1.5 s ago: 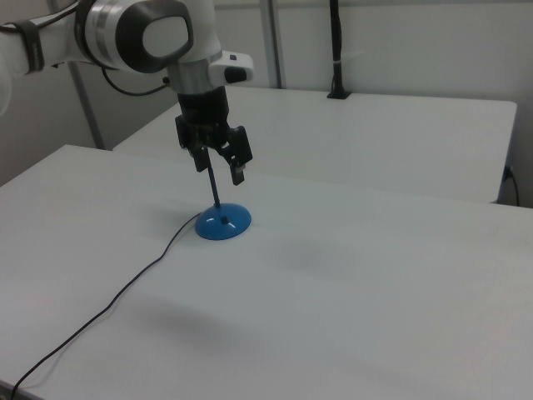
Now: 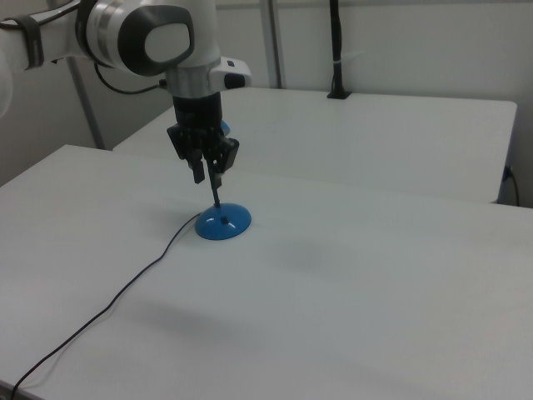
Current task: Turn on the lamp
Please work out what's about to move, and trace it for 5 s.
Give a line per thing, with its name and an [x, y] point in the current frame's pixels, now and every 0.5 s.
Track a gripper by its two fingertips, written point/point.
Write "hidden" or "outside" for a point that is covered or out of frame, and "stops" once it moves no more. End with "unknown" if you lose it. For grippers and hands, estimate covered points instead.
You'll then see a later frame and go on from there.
gripper: [220, 187]/[201, 181] [216, 191]/[215, 191] [210, 201]/[209, 201] [220, 209]/[220, 209] [224, 213]/[224, 213] [225, 216]/[225, 216] [224, 216]/[224, 216] [221, 213]/[221, 213] [217, 200]/[217, 200] [200, 183]/[195, 182] [209, 176]/[184, 171]

